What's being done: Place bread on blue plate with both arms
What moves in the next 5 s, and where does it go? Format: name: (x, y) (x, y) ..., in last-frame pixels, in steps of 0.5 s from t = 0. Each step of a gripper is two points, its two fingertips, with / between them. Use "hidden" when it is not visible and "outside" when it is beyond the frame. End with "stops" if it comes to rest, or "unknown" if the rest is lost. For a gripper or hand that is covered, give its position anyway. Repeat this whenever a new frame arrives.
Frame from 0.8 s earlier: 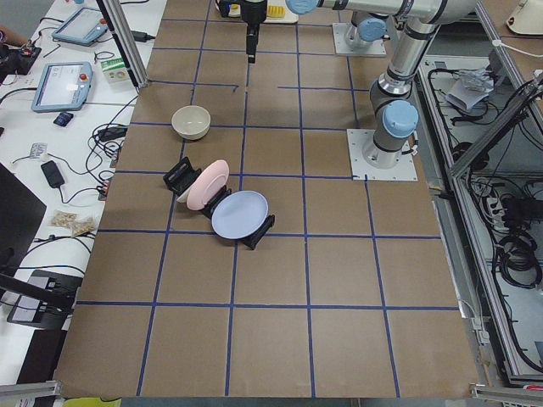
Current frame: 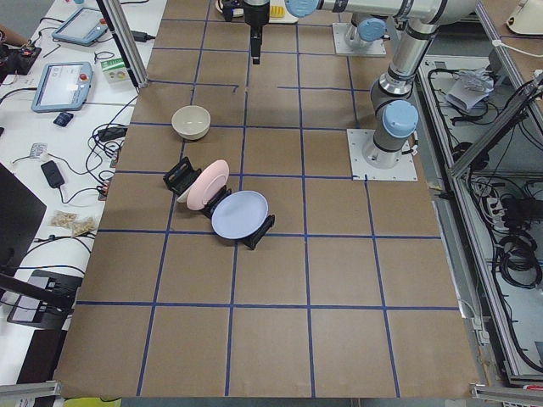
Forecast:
blue plate: (240, 215) (240, 215) (240, 215) (240, 215) (240, 215) (241, 214) (241, 213) (247, 207) (264, 188) (270, 143) (270, 114)
robot's left gripper: (256, 65)/(257, 48) (256, 105)/(250, 87) (267, 175)/(253, 157) (269, 219)/(253, 202) (266, 233)/(252, 216) (262, 231)/(256, 224) (259, 229)/(259, 229) (256, 225)/(256, 225) (272, 202)/(272, 202) (289, 157)/(289, 157) (266, 113)/(266, 113)
robot's right gripper: outside outside outside outside outside outside (268, 7)/outside (266, 14)/(268, 5) (266, 17)/(269, 9) (270, 15)/(271, 13) (268, 2)/(268, 1)

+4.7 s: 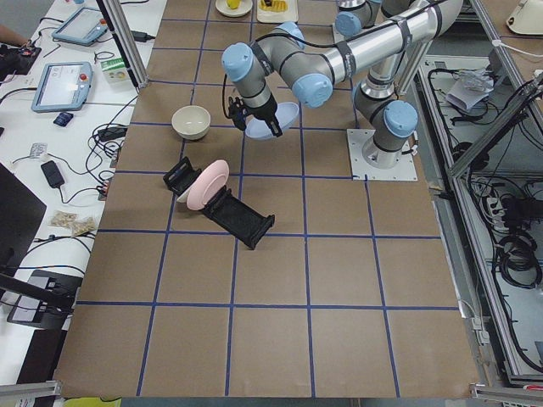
blue plate: (272, 120) (268, 107) (264, 94) (259, 81) stops
yellow ridged bread: (273, 6) (267, 10) (262, 14) (256, 18) (256, 36) (257, 54) (260, 68) (265, 80) stops
robot's left gripper: (278, 132)/(278, 132) (259, 102)/(259, 102) (260, 92)/(260, 92) (267, 92)/(267, 92) (258, 96)/(257, 89) (245, 88)/(245, 71) (247, 71)/(249, 54) (249, 66)/(253, 50) (252, 69)/(256, 52) stops
robot's right gripper: (269, 9)/(270, 8) outside (256, 8)/(256, 8) (253, 22)/(253, 21) (252, 43)/(252, 42) (251, 61)/(252, 60) (254, 77)/(255, 75) (260, 83)/(260, 82) (261, 85)/(264, 79) (256, 78)/(260, 69) (244, 45)/(250, 36)

